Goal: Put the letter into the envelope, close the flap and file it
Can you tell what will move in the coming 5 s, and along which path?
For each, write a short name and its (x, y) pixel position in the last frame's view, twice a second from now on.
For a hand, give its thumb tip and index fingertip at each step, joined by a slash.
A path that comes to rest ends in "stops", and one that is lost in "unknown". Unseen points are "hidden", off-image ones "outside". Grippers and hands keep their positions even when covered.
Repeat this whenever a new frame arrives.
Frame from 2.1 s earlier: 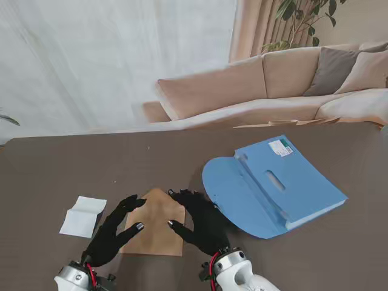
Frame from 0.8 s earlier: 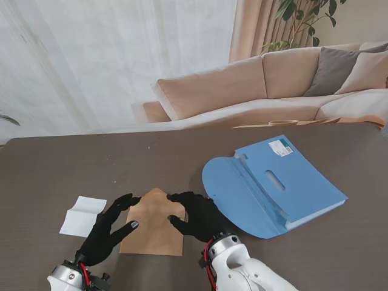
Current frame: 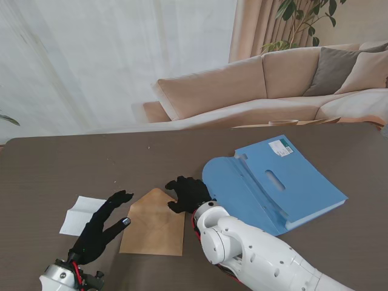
brown paper envelope: (153, 226) (153, 225) (153, 225) (157, 214) (169, 199) (178, 195) (183, 201) (183, 203) stops
left hand: (129, 221)/(133, 194) (127, 219)/(131, 193) (127, 218)/(131, 192) (125, 217)/(129, 191) (125, 219)/(128, 192) (114, 220)/(119, 195) (94, 217)/(102, 195) (87, 217)/(95, 199) (81, 218)/(88, 205) (80, 221)/(90, 204) (82, 226)/(95, 202)
right hand: (169, 204)/(166, 187) (168, 202)/(167, 187) (168, 201)/(166, 193) (167, 188)/(166, 181) (174, 178)/(173, 171) (182, 178)/(182, 170) (190, 184)/(190, 176) stops

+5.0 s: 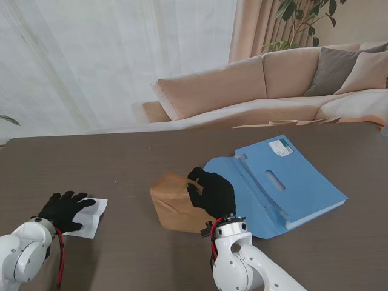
brown paper envelope: (182, 205) (182, 205) (182, 205) (182, 205) (182, 203) (176, 198) (166, 197) (163, 196) (162, 194) (160, 197) (158, 199)
white folded letter: (84, 217) (83, 218) (83, 219) (86, 219) (91, 216) (105, 211) (129, 205) (140, 199) (143, 195) (142, 198) (140, 207)
left hand: (82, 226)/(95, 202) (84, 221)/(89, 209) (84, 218)/(87, 212) (84, 214)/(88, 209) (90, 210)/(94, 206) (105, 206)/(109, 201) (129, 200)/(133, 195) (139, 196)/(144, 192) (141, 191)/(146, 187) (141, 192)/(145, 186) (140, 202)/(145, 197)
right hand: (189, 185)/(189, 177) (189, 185)/(189, 177) (189, 185)/(189, 177) (189, 184)/(189, 177) (188, 184)/(188, 176) (183, 180)/(184, 173) (174, 178)/(174, 171) (169, 177)/(169, 170) (166, 177)/(167, 170) stops

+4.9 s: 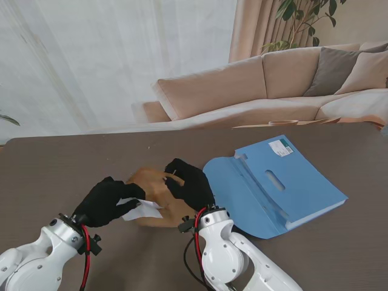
white folded letter: (139, 208) (143, 203) (146, 198) (148, 193) (151, 194) (154, 198) (154, 196) (156, 195) (154, 195) (151, 195) (150, 195)
left hand: (139, 202)/(144, 198) (142, 198)/(147, 194) (144, 193)/(150, 191) (145, 188)/(150, 185) (149, 189)/(154, 185) (156, 193)/(162, 190) (152, 193)/(159, 189) (153, 193)/(160, 190) (151, 193)/(159, 189) (149, 190)/(157, 187) (147, 190)/(155, 187)
right hand: (165, 178)/(166, 171) (164, 179)/(165, 171) (162, 179)/(164, 172) (162, 178)/(163, 171) (161, 177)/(163, 170) (160, 177)/(162, 170) (159, 177)/(161, 170) (159, 177)/(161, 169) (159, 175)/(161, 168) (158, 174)/(160, 166) (158, 172)/(161, 164)

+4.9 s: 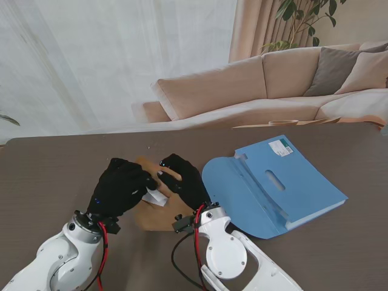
white folded letter: (150, 195) (149, 195) (150, 194) (148, 195) (149, 196) (147, 197) (145, 198) (140, 199) (138, 195) stops
left hand: (147, 190)/(155, 187) (145, 190)/(153, 187) (147, 189)/(155, 185) (145, 191)/(153, 187) (145, 193)/(153, 189) (142, 195)/(150, 191) (140, 196)/(147, 192) (134, 195)/(143, 190) (130, 193)/(141, 187) stops

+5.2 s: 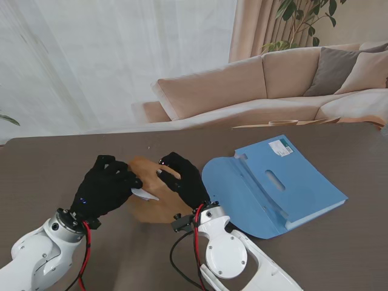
white folded letter: (140, 193) (144, 193) (147, 196) (148, 197) (148, 198) (149, 200) (149, 200) (150, 198) stops
left hand: (132, 191)/(141, 185) (141, 189)/(142, 182) (145, 195)/(147, 185) (145, 197)/(147, 185) (142, 195)/(144, 188) (148, 201)/(150, 192) (145, 200)/(147, 192) (150, 199)/(153, 191) (143, 198)/(147, 188) (146, 197)/(150, 189) (140, 198)/(143, 184)

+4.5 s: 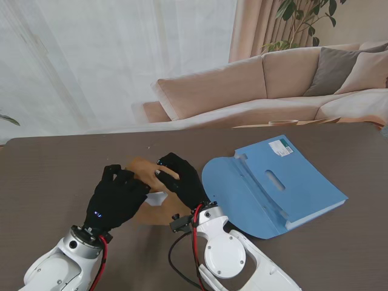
left hand: (146, 197)/(150, 189) (139, 198)/(143, 184) (133, 199)/(136, 180) (127, 201)/(120, 159) (128, 198)/(119, 161) (131, 194)/(123, 168) (134, 190)/(126, 175) (134, 187)/(129, 174) (131, 187)/(131, 174) (129, 189)/(129, 174) (131, 196)/(129, 177)
right hand: (156, 172)/(158, 162) (157, 171)/(160, 162) (159, 170)/(162, 161) (161, 169)/(164, 160) (160, 172)/(161, 161) (159, 176)/(158, 161) (157, 179)/(154, 162) (165, 180)/(162, 160) (172, 181)/(172, 166) (172, 192)/(173, 178) (176, 184)/(176, 172)

